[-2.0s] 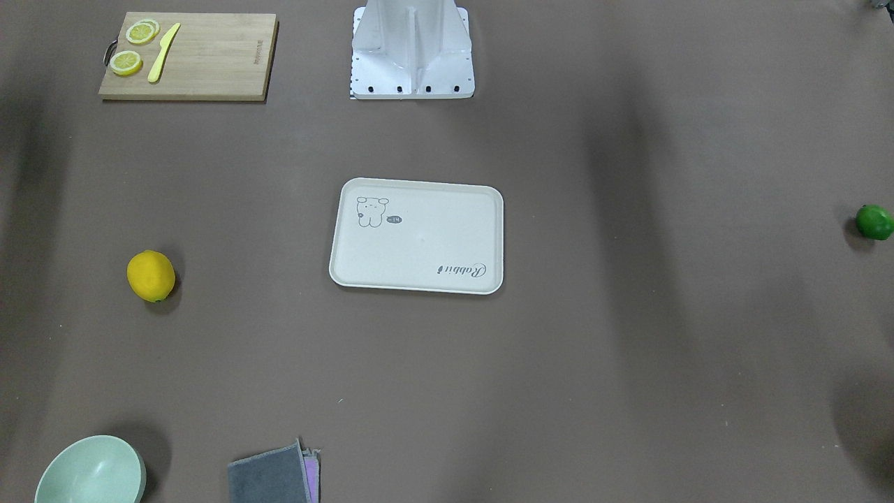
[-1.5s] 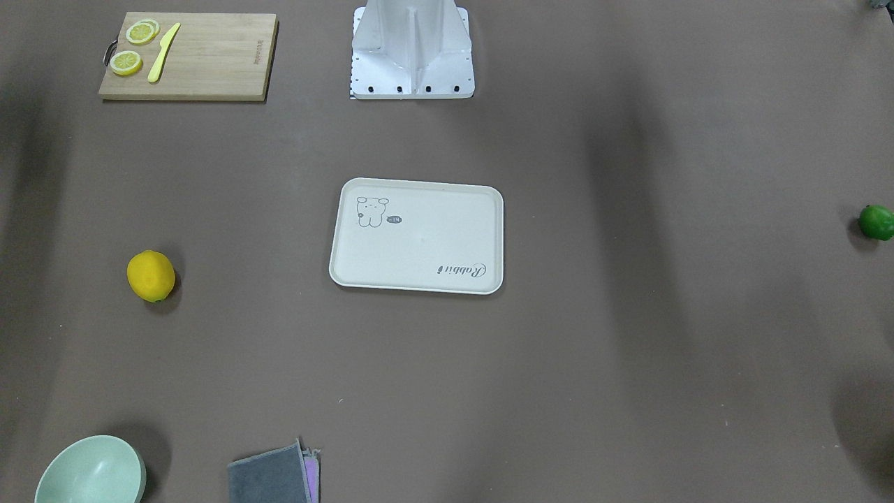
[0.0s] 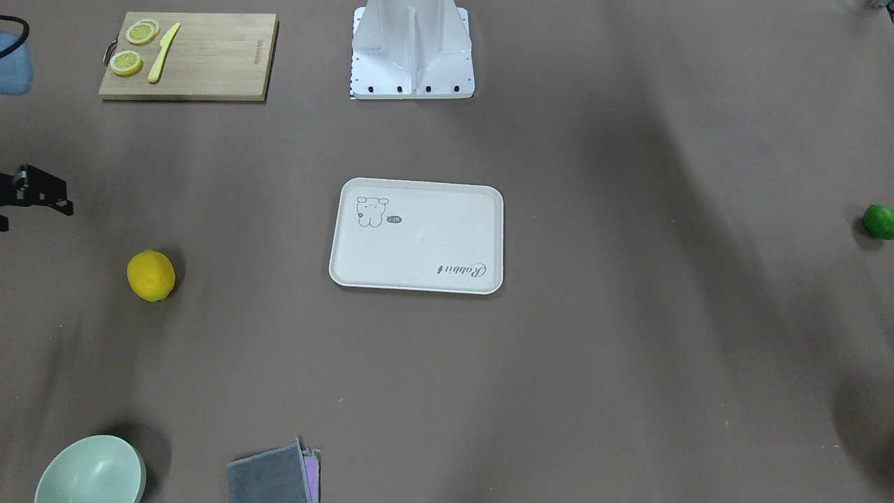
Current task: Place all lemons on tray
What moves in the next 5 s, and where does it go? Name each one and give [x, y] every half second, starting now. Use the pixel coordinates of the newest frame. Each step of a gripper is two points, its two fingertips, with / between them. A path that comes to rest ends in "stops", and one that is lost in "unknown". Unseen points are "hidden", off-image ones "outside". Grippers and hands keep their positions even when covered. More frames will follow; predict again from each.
yellow lemon: [151, 275] [151, 275] [151, 275] [150, 276] [149, 276] [148, 277] [148, 277] [161, 274] [223, 263] [286, 252] [341, 241]
green lime: [880, 222] [880, 222] [880, 222] [880, 222] [880, 222] [880, 222] [881, 222] [881, 224] [879, 232] [876, 241] [860, 249]
robot's left gripper: outside outside outside/[890, 199] outside/[876, 209] outside/[868, 212] outside/[861, 214] [888, 203]/[853, 212] [881, 202]/[848, 211] [869, 211]/[849, 215] [861, 218]/[841, 220] [854, 232]/[831, 236]
robot's right gripper: [67, 211]/[7, 227] [130, 256]/[74, 277] [154, 268]/[101, 290] [164, 269]/[112, 291] [167, 277]/[117, 299] [170, 278]/[123, 298] [173, 268]/[129, 287] [172, 266]/[139, 281] [197, 265]/[163, 283] [290, 245]/[256, 265] [365, 223]/[333, 243]

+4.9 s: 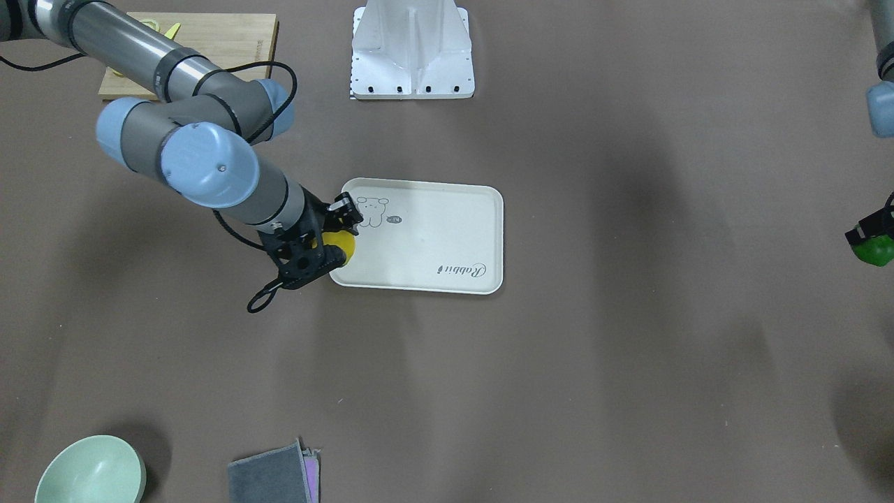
yellow lemon: [335, 243] [362, 232] stops
green lime: [874, 247] [805, 255] [706, 260] [603, 266] [515, 266] [482, 245] [451, 229] [424, 225] [398, 220] stops
robot's left gripper: [858, 227]/[836, 231] [800, 238]/[777, 247] [676, 236]/[652, 240] [596, 265]/[574, 259] [509, 255]/[487, 247] [473, 231]/[451, 223] [462, 222]/[441, 215] [472, 222]/[433, 208] [520, 244]/[479, 234] [621, 255]/[576, 249] [787, 212]/[726, 207]
robot's right gripper: [352, 229]/[319, 248] [380, 213]/[350, 232] [379, 215]/[347, 237] [370, 229]/[328, 257] [305, 260]/[258, 286] [225, 258]/[181, 288] [140, 238]/[94, 270] [39, 247]/outside outside outside outside

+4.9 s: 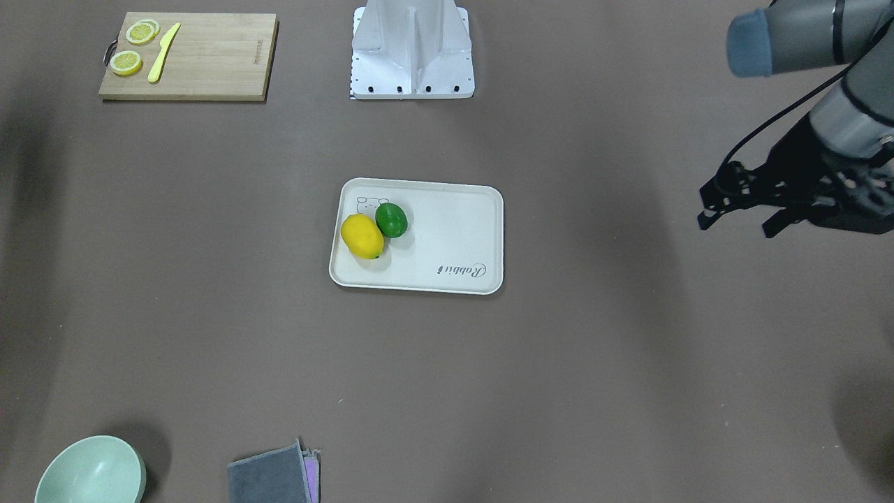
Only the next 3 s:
robot's left gripper: [753, 228]/[696, 221] [876, 171]/[813, 180] outside/[880, 159] outside/[882, 155] stops

